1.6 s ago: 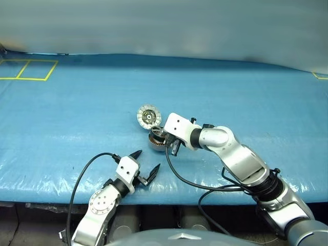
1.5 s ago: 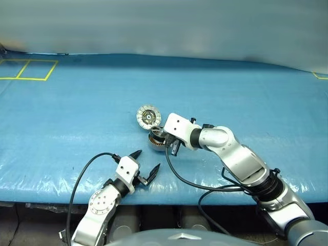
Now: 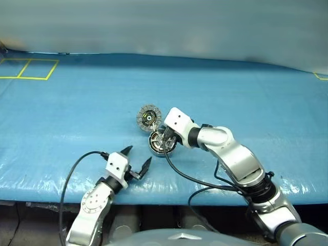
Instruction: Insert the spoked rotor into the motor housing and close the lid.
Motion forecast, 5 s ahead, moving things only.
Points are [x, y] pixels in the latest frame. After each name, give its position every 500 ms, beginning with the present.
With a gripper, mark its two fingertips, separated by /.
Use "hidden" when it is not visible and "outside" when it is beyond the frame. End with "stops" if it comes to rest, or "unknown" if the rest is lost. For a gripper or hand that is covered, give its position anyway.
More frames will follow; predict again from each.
round silver motor lid: [149, 118] [149, 119] [148, 119] [148, 119] [149, 119] [154, 125] [159, 134] [164, 141] stops
left gripper: [133, 146]/[152, 157] [117, 131]/[136, 138] [101, 117]/[120, 119] [126, 98]/[129, 93] [131, 103]/[133, 101] [140, 116]/[141, 114] [153, 128]/[154, 127] [161, 133]/[162, 132] [153, 125]/[155, 125] [146, 140]/[148, 140] [146, 147]/[147, 148]
right gripper: [162, 142]/[165, 138] [162, 144]/[164, 140] [161, 145]/[164, 142] [163, 145]/[165, 142] [172, 149]/[173, 147] [177, 153]/[178, 152] [179, 156]/[181, 154] [182, 153]/[183, 151] [174, 140]/[179, 131] [160, 144]/[168, 125] [158, 146]/[165, 128]

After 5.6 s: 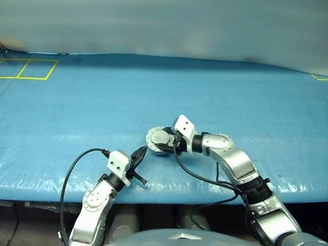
left gripper: [146, 146]/[148, 147] [141, 158]/[142, 159] [142, 157]/[143, 158] [143, 156]/[144, 157] [140, 146]/[141, 147] [138, 130]/[140, 130] [146, 130]/[147, 130] [150, 134]/[151, 134] stops
right gripper: [155, 145]/[162, 129] [154, 146]/[161, 130] [154, 145]/[160, 130] [153, 145]/[158, 129] [152, 145]/[157, 129] [152, 145]/[157, 129] [152, 145]/[157, 129] [154, 147]/[160, 130] [161, 147]/[171, 134] [165, 144]/[175, 143] [161, 146]/[167, 151]

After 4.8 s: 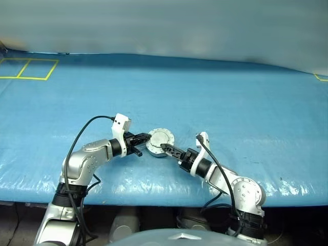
round metal motor housing: [160, 144] [159, 144] [157, 142] [160, 142] [160, 142] [159, 141] [158, 138] [154, 131] [149, 123] [146, 120] [143, 123]
round silver motor lid: [160, 140] [159, 140] [157, 139] [160, 138] [159, 138] [158, 137] [158, 134] [153, 127] [148, 119] [146, 116] [143, 119]
left gripper: [150, 136]/[151, 135] [149, 136]/[150, 135] [147, 136]/[149, 135] [149, 137]/[150, 136] [149, 137]/[150, 136] [145, 133]/[146, 131] [133, 122]/[135, 116] [135, 126]/[135, 116] [137, 129]/[135, 117] [139, 131]/[135, 117] [139, 131]/[136, 116]
right gripper: [161, 145]/[166, 150] [162, 147]/[167, 152] [164, 146]/[168, 152] [165, 143]/[169, 150] [165, 141]/[169, 150] [166, 140]/[169, 149] [167, 137]/[170, 146] [163, 130]/[165, 139] [159, 124]/[161, 133] [156, 121]/[157, 130] [153, 124]/[155, 133]

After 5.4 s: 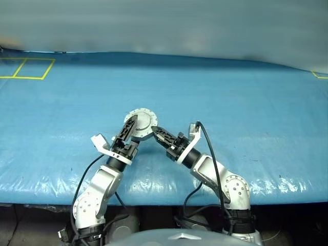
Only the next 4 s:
round metal motor housing: [141, 126] [137, 132] [125, 124] [123, 111] [127, 103] [123, 105] [118, 109] [121, 109] [123, 108]
round silver motor lid: [141, 122] [136, 129] [124, 121] [123, 108] [127, 99] [123, 101] [118, 106] [120, 105] [123, 104]
left gripper: [140, 131]/[137, 115] [141, 132]/[140, 119] [131, 125]/[129, 113] [130, 112]/[129, 103] [135, 103]/[136, 93] [131, 108]/[132, 99] [122, 120]/[126, 112] [119, 123]/[130, 123] [116, 126]/[135, 134]
right gripper: [151, 127]/[154, 135] [152, 128]/[155, 137] [154, 134]/[168, 129] [156, 141]/[174, 131] [155, 145]/[173, 134] [152, 146]/[170, 135] [153, 147]/[170, 136] [159, 147]/[178, 136] [166, 147]/[185, 137]

